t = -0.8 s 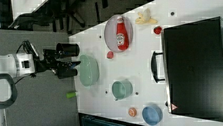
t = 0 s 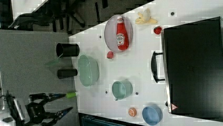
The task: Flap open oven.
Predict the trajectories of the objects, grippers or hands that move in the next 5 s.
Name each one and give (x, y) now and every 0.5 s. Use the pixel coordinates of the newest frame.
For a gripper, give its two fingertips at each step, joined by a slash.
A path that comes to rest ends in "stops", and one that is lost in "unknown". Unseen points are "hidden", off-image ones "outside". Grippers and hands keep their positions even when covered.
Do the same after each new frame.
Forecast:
oven door with black handle: (161, 67) (161, 67) (161, 67) (161, 67) (161, 67) (161, 67) (160, 67) (158, 66) stops
black robot gripper: (73, 108)/(66, 95) (92, 95)/(88, 88) (114, 82)/(112, 80) (144, 75)/(143, 73) (161, 73)/(161, 72) (164, 73)/(164, 72) (160, 71)/(160, 69) (156, 69)/(156, 67) (153, 68)/(153, 66) (151, 68)/(151, 66) (135, 69)/(135, 66)

